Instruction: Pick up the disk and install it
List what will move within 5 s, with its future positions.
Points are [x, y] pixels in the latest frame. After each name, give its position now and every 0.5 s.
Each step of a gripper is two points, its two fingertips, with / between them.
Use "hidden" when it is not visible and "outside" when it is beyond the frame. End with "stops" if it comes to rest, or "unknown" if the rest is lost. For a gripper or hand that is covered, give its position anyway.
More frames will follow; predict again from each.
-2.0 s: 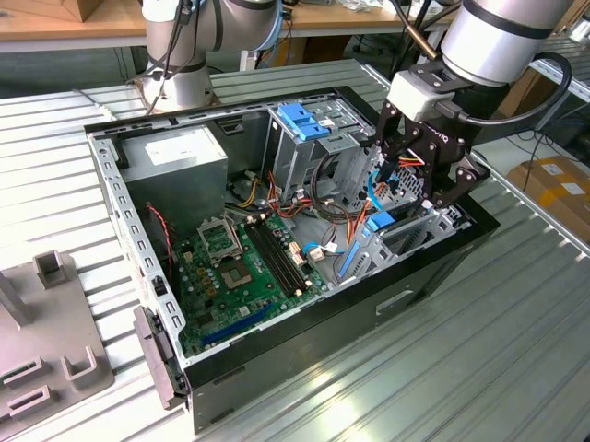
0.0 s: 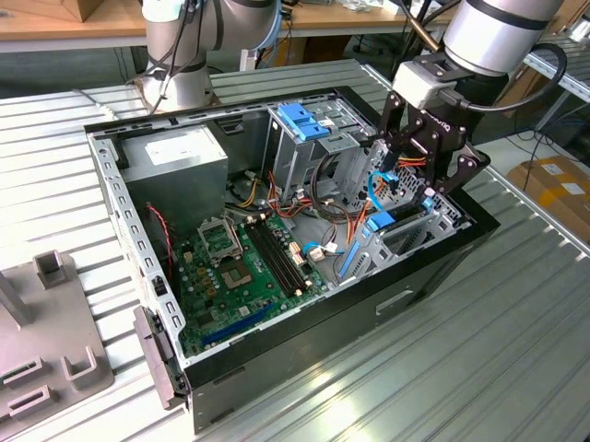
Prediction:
gripper: [390, 168]/[419, 197] [390, 171]/[418, 200] [390, 172]/[417, 199] [395, 180]/[409, 194] [398, 183]/[406, 192] [400, 186]/[404, 189] [401, 186]/[404, 189] [401, 186]/[404, 189] [404, 189]/[407, 192] stops

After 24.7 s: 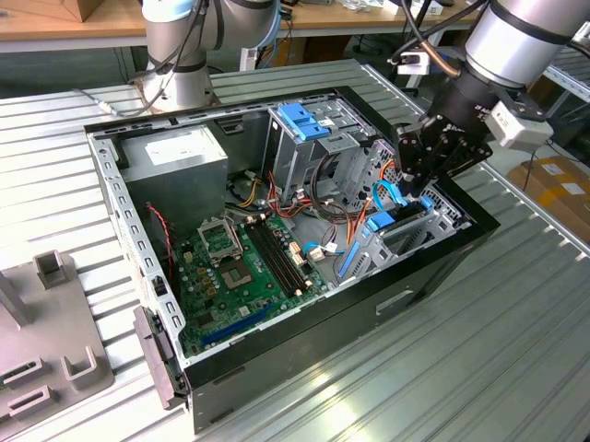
gripper: [406, 188]/[415, 188] [410, 186]/[419, 187] [419, 183]/[428, 183] [422, 181]/[431, 182] [422, 180]/[431, 181] [424, 177]/[433, 177] [428, 172]/[436, 173] [430, 169]/[438, 170] [432, 168]/[441, 169] [441, 165]/[449, 165] [445, 161]/[454, 162]

